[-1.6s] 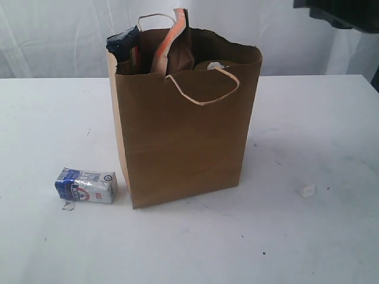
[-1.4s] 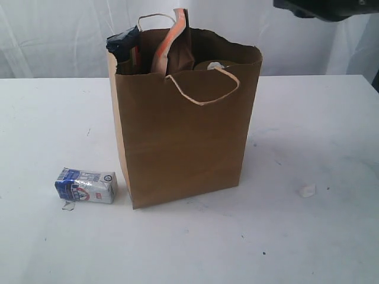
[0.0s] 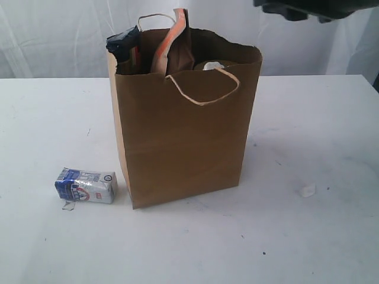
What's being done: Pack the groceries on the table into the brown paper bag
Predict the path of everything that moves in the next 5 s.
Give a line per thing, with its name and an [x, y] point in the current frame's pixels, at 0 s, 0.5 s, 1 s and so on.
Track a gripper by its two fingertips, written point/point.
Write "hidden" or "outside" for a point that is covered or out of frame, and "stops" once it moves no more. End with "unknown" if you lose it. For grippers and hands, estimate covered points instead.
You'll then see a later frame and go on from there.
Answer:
robot's right gripper: [272, 4]/outside outside [345, 146]/[372, 144] [305, 185]/[338, 182] [292, 200]/[322, 197] [300, 188]/[305, 188] [328, 102]/[332, 102] [315, 30]/[319, 30] [241, 21]/[245, 20] [204, 37]/[208, 36] [192, 35]/[217, 28]

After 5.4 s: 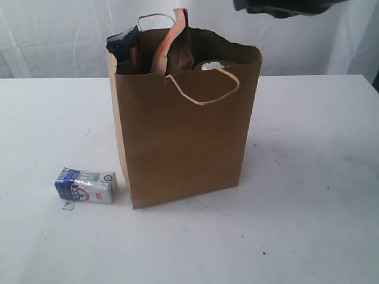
robot's right gripper: [251, 2]/outside outside outside [375, 213]/[375, 213] outside stops

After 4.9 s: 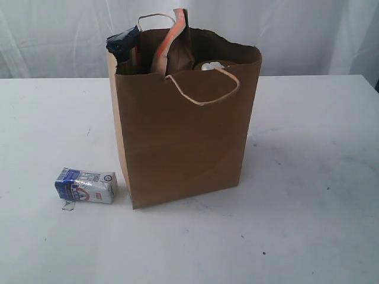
robot's left gripper: outside outside outside outside outside outside/[39, 138] [58, 130]/[79, 166] [74, 135]/[76, 177] [96, 114]/[95, 149] [99, 128]/[96, 160] [108, 138]/[106, 167]

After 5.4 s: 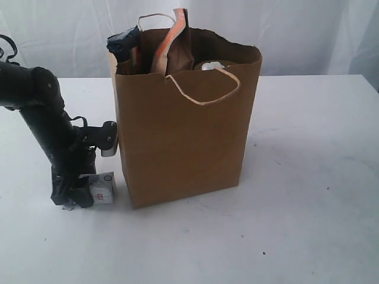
blue and white carton: [85, 189] [78, 191] [52, 115] [30, 22] [70, 2] [105, 2] [131, 17] [139, 24] [146, 31] [150, 34] hidden
robot's left gripper: [111, 151]/[110, 175] [101, 152]/[103, 175] [54, 60]/[68, 88] outside outside outside outside outside outside/[160, 12] outside/[165, 18] [150, 1]/[165, 14]

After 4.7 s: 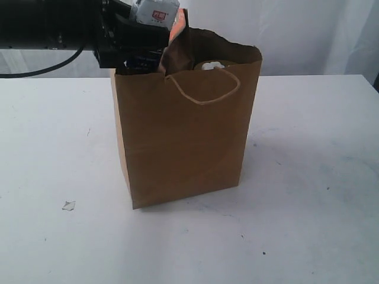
robot's left gripper: outside/[166, 17] [150, 0]/[166, 15] outside outside outside outside outside outside outside outside outside

